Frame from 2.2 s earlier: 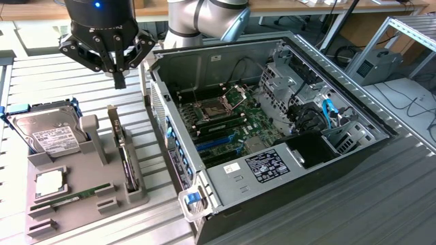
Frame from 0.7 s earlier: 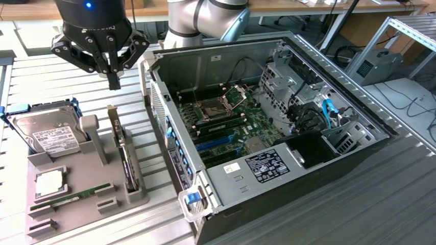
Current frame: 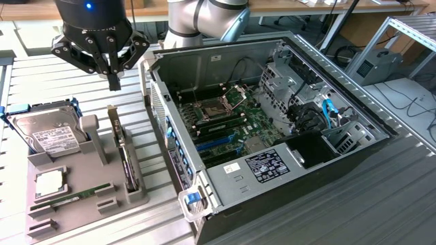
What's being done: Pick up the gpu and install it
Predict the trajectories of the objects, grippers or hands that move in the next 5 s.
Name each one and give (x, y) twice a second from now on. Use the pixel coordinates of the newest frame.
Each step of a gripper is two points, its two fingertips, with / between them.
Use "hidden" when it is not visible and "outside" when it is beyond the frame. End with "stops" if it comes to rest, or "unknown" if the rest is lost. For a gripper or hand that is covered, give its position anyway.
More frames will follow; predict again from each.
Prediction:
gripper: (116, 87)/(116, 87) (116, 88)/(116, 88) (117, 89)/(116, 89) (117, 92)/(117, 92) (119, 96)/(118, 96) (120, 100)/(119, 100) stops

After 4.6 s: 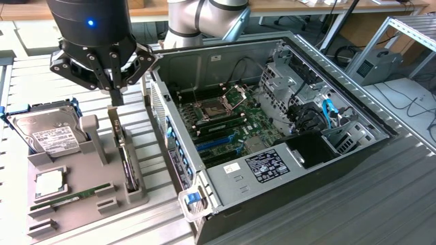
gripper: (119, 102)/(119, 102) (116, 103)/(116, 103) (113, 104)/(113, 104) (110, 105)/(109, 105) (107, 106)/(107, 106) (106, 107)/(105, 107) (105, 107)/(104, 107) (104, 108)/(103, 108) (103, 109)/(103, 109) (104, 111)/(103, 111) (104, 113)/(104, 114)

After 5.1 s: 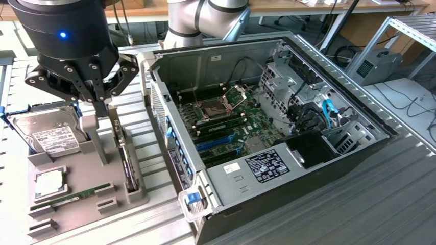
gripper: (104, 114)/(104, 114) (105, 116)/(104, 116) (105, 117)/(105, 118) (105, 119)/(105, 119) (106, 121)/(105, 121) (106, 123)/(106, 123) (106, 124)/(106, 124) (107, 127)/(107, 127) (108, 133)/(108, 133) (109, 137)/(109, 137) (109, 138)/(109, 138)

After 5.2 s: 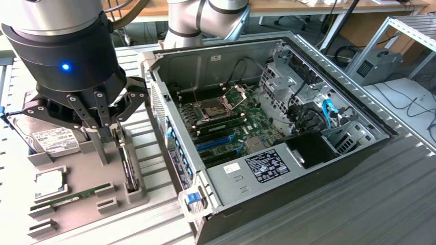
gripper: (109, 138)/(109, 138) (109, 138)/(109, 138) (110, 138)/(108, 138) (117, 136)/(100, 140) (123, 134)/(94, 140) (123, 135)/(94, 141) (124, 136)/(95, 142) (124, 137)/(95, 143) (124, 138)/(96, 144) stops

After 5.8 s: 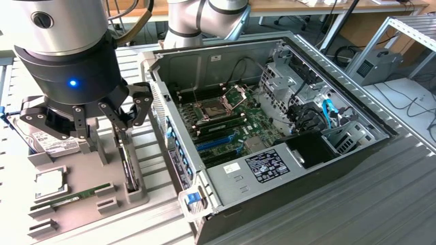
gripper: (125, 141)/(97, 146) (125, 141)/(97, 147) (126, 142)/(98, 148) (126, 142)/(98, 148) (126, 143)/(98, 149) (127, 145)/(99, 151) (127, 146)/(100, 152) (127, 146)/(100, 152) (127, 147)/(100, 153) stops

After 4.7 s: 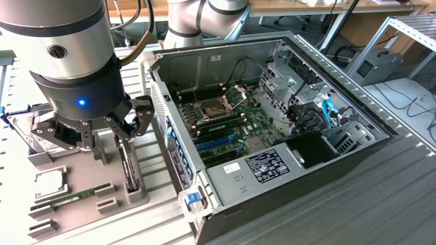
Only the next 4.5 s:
gripper: (128, 149)/(101, 155) (128, 151)/(102, 157) (128, 152)/(103, 158) (129, 154)/(103, 160) (129, 154)/(103, 160) (130, 154)/(104, 160) (133, 153)/(107, 158) (135, 152)/(110, 158) stops

